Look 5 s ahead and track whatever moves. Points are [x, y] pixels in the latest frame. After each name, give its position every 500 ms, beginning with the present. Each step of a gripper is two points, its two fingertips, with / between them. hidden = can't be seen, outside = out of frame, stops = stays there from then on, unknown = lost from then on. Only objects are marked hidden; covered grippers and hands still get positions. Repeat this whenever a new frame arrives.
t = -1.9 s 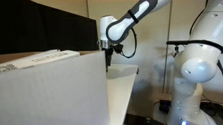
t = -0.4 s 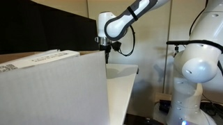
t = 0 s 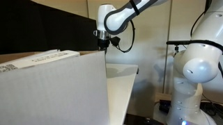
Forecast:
gripper: [104, 59]/[100, 64] [104, 52]/[102, 57] [98, 42]/[99, 47] [89, 33]/[92, 38] [74, 29]/[79, 33] [56, 26]/[63, 31] [42, 22]/[54, 27] [33, 28]/[51, 33] [26, 38]/[48, 43] [22, 50]/[47, 54] [20, 53]/[44, 57]

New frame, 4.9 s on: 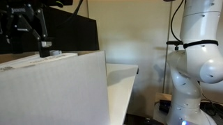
small plain white box: [28, 67] [28, 66] [27, 66] [27, 67] [24, 68] [20, 66] [17, 61] [11, 39] [11, 22] [17, 10] [40, 14]
gripper: [20, 53]/[44, 56] [17, 55]/[40, 57] [17, 56]/[40, 58] [28, 64]/[48, 65] [31, 69]/[44, 69] [30, 68]/[43, 68] [23, 58]/[36, 59] [15, 40]/[23, 41] [16, 24]/[19, 24] [27, 11]/[27, 9] [54, 16]/[54, 14]

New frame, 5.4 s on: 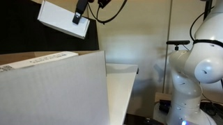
small plain white box: [63, 20] [76, 31] [90, 43] [100, 53] [109, 63] [107, 64] [107, 64] [108, 64] [109, 64] [111, 68] [113, 69]
gripper: [75, 25]/[75, 24] [91, 38]/[91, 36] [101, 46]/[101, 44] [107, 57]/[107, 54] [113, 65]/[112, 63] [111, 66]/[110, 64] [110, 67]/[109, 64] [112, 67]/[111, 64] [112, 68]/[111, 64] [116, 69]/[115, 68] [117, 67]/[117, 69]

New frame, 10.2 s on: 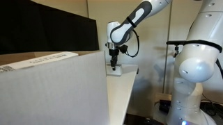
gripper: [116, 67]/[114, 70] [116, 65]/[114, 70] [116, 65]/[114, 70] [118, 66]/[115, 71] [118, 66]/[115, 71] [121, 68]/[118, 73] [133, 63]/[131, 68] [125, 55]/[122, 61] [103, 55]/[100, 61] [86, 47]/[82, 52] [77, 38]/[74, 42]

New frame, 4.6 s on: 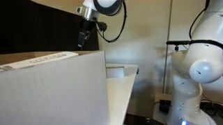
gripper: [84, 46]/[80, 50] [76, 36]/[73, 41] [70, 28]/[71, 32] [68, 15]/[72, 17] [69, 21]/[75, 23] [68, 29]/[80, 31] [61, 34]/[79, 35] [47, 35]/[72, 36] [38, 41]/[70, 42] [35, 50]/[68, 50] [32, 55]/[65, 55]

